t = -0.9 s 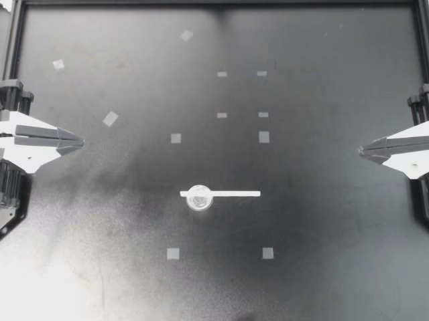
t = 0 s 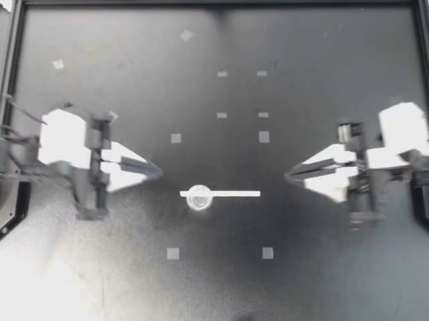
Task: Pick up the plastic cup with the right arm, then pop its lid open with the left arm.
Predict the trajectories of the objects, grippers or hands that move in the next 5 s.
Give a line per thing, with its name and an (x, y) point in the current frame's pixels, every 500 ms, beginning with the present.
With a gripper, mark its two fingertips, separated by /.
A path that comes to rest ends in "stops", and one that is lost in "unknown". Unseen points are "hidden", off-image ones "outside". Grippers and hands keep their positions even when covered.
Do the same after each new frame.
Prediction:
translucent plastic cup: (200, 198) (200, 198) (200, 198) (200, 198) (200, 198) (198, 200) (198, 201) (198, 201) (199, 203) (206, 207) (210, 195)
clear plastic lid: (199, 198) (199, 198) (199, 198) (199, 198) (199, 198) (193, 199) (190, 200) (191, 201) (192, 202) (198, 207) (204, 194)
robot's left gripper: (153, 171)/(153, 171) (175, 190)/(175, 190) (183, 193)/(183, 193) (184, 195)/(184, 195) (185, 195)/(185, 196) (184, 196)/(184, 196) (182, 197)/(182, 197) (183, 197)/(183, 197) (181, 195)/(181, 195) (157, 166)/(158, 179) (161, 165)/(162, 167)
robot's right gripper: (293, 180)/(292, 168) (245, 212)/(248, 173) (223, 217)/(228, 180) (211, 218)/(217, 182) (206, 219)/(211, 183) (201, 219)/(207, 184) (203, 220)/(208, 185) (204, 219)/(207, 194) (207, 214)/(208, 198) (209, 216)/(209, 200) (225, 197)/(222, 178)

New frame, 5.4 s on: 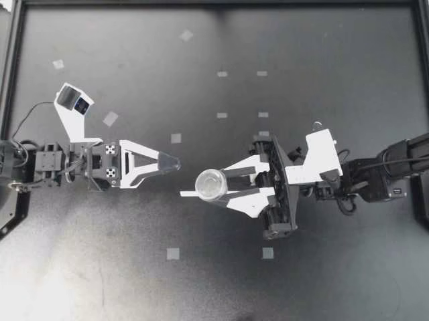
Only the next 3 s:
translucent plastic cup: (212, 186) (199, 187) (192, 188) (203, 187) (224, 182) (225, 185) (225, 186)
clear plastic lid: (210, 184) (196, 186) (171, 209) (134, 249) (119, 261) stops
robot's left gripper: (170, 163)/(166, 161) (173, 170)/(169, 169) (175, 172)/(170, 171) (174, 169)/(168, 176) (170, 163)/(169, 196) stops
robot's right gripper: (216, 197)/(214, 178) (201, 198)/(199, 179) (194, 197)/(193, 179) (205, 197)/(205, 180) (227, 191)/(225, 172) (227, 194)/(224, 176) (226, 194)/(224, 176)

